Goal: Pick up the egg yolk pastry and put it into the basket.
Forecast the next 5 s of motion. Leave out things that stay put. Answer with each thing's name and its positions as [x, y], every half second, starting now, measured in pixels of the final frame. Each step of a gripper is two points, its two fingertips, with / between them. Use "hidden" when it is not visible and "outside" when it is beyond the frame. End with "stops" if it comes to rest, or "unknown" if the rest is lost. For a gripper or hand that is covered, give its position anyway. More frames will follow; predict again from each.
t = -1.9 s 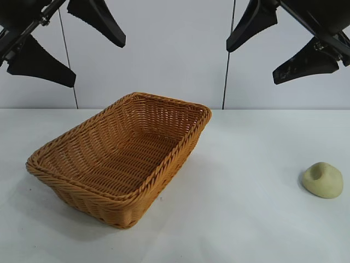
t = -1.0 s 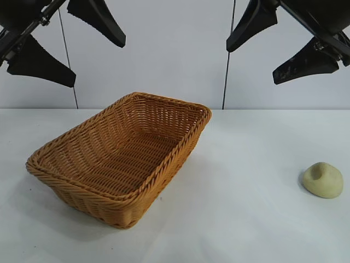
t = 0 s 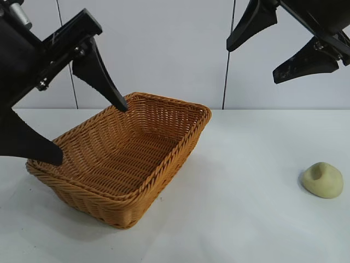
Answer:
brown wicker basket: [120, 158] [120, 158] [120, 158] [120, 158] [120, 158] [137, 161] [132, 150] [140, 121] [164, 140] [169, 158] [169, 162]
robot's left gripper: [70, 150]/[111, 119] [31, 153]/[72, 119] [32, 174]/[72, 143] [62, 214]/[96, 182] [61, 223]/[95, 192] [72, 215]/[85, 203] [67, 194]/[72, 190] [60, 133]/[65, 131] [86, 141]/[91, 140] [90, 166]/[95, 165] [85, 168]/[106, 162]

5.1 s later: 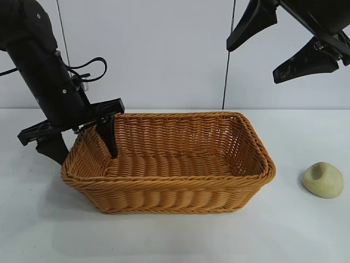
robot's left gripper: [81, 170]/[109, 162] [74, 127]/[108, 119] [21, 89]/[57, 89] outside/[3, 91] outside outside stops
robot's right gripper: [236, 59]/[266, 81] [236, 59]/[266, 81] [236, 59]/[266, 81] [236, 59]/[266, 81] [236, 60]/[266, 82] [236, 60]/[266, 82] [236, 61]/[266, 83] [275, 72]/[311, 82] [325, 123]/outside [312, 176]/[347, 179] [321, 191]/[337, 192]

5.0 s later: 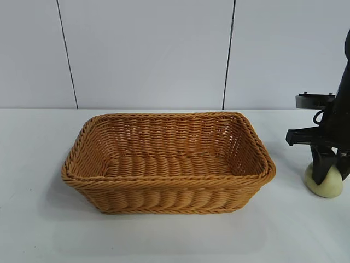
pale yellow egg yolk pastry: [324, 179] [331, 150] [335, 88] [274, 101] [191, 143] [171, 166] [171, 169] stops
robot's right gripper: [323, 191]/[336, 192] [330, 166]/[339, 166] [336, 96]/[345, 97] [259, 92]/[268, 92] [169, 144]/[178, 144] [165, 172]/[179, 171] [172, 125]/[202, 120] [214, 79]/[243, 77] [310, 73]/[341, 73] [315, 80]/[347, 82] outside

